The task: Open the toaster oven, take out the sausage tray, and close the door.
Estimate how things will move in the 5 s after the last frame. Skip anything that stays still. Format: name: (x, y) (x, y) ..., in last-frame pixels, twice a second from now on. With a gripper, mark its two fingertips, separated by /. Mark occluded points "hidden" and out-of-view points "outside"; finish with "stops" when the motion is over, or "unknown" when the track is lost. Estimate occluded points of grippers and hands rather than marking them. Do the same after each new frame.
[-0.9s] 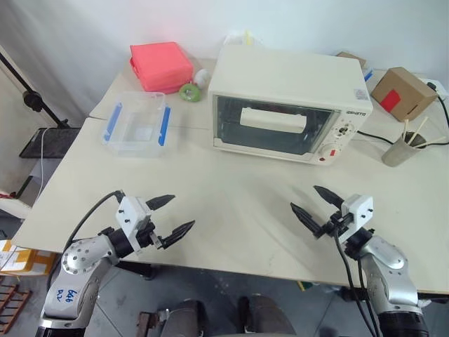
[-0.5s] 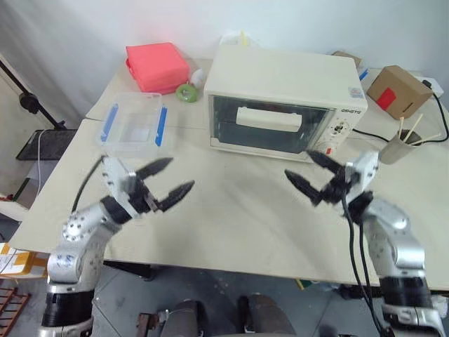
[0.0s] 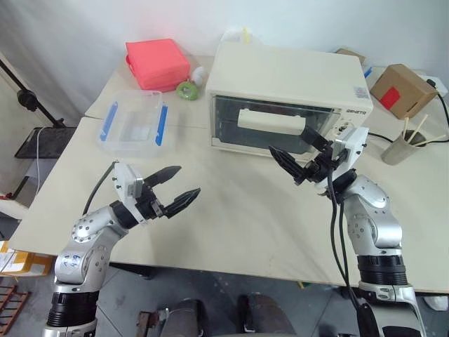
glass oven door with white handle: (270, 128) (265, 139) (260, 150) (257, 163) (253, 176) (250, 178) (246, 178) (246, 178) (245, 176) (247, 173) (249, 175)
ribbed metal tray: (264, 116) (262, 116) (262, 116) (262, 116) (263, 116) (260, 115) (255, 115) (255, 113) (257, 115) (257, 135) (261, 152)
red sausage: hidden hidden (274, 110) (275, 110) (275, 110) (272, 110) (266, 109) (266, 108) (264, 112) (264, 137) (268, 159)
red sausage: hidden hidden (283, 112) (284, 112) (284, 112) (281, 112) (276, 111) (275, 110) (274, 114) (274, 137) (287, 159)
left gripper: (182, 167)/(201, 188) (197, 134)/(208, 145) (213, 115)/(215, 117) (216, 143)/(219, 146) (220, 171)/(222, 175) (200, 171)/(213, 188) (197, 165)/(213, 186) (206, 119)/(222, 137) (212, 105)/(228, 121) (210, 109)/(224, 121) (195, 138)/(199, 142)
right gripper: (269, 146)/(293, 125) (260, 173)/(284, 145) (253, 197)/(276, 163) (267, 194)/(292, 162) (280, 191)/(307, 162) (257, 135)/(270, 124) (246, 117)/(251, 113) (243, 116)/(245, 114) (240, 126)/(242, 124) (239, 152)/(241, 148) (247, 174)/(247, 170)

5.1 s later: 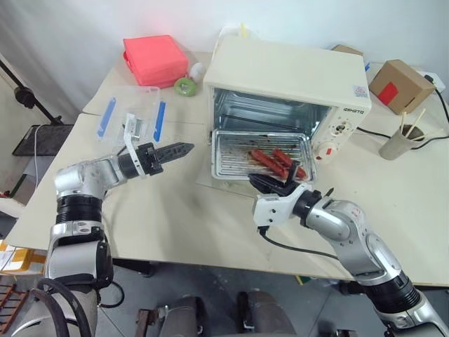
glass oven door with white handle: (250, 176) (250, 176) (250, 176) (251, 176) (254, 177) (257, 164) (267, 135) (275, 129) (278, 129) (272, 128) (268, 127)
ribbed metal tray: (262, 156) (246, 159) (232, 160) (206, 156) (157, 165) (138, 166) (152, 173) (205, 191) (247, 199) (248, 205) (246, 206)
red sausage: (269, 163) (255, 164) (244, 166) (222, 165) (175, 167) (155, 168) (169, 178) (217, 204) (261, 215) (271, 220) (269, 221)
red sausage: (290, 164) (274, 162) (261, 161) (236, 153) (182, 150) (156, 150) (173, 162) (226, 192) (268, 207) (273, 214) (270, 215)
left gripper: (192, 144)/(194, 146) (205, 154)/(205, 157) (210, 165)/(209, 169) (186, 167)/(185, 170) (145, 179)/(146, 182) (130, 182)/(131, 186) (141, 188)/(141, 192) (185, 200)/(183, 204) (225, 199)/(222, 203) (207, 201)/(208, 210) (172, 204)/(180, 223)
right gripper: (248, 178)/(248, 174) (236, 183)/(236, 179) (228, 191)/(227, 182) (246, 206)/(246, 185) (290, 211)/(291, 203) (310, 189)/(311, 187) (313, 163)/(317, 154) (322, 211)/(333, 183) (338, 242)/(353, 207) (332, 245)/(346, 211) (327, 241)/(338, 206)

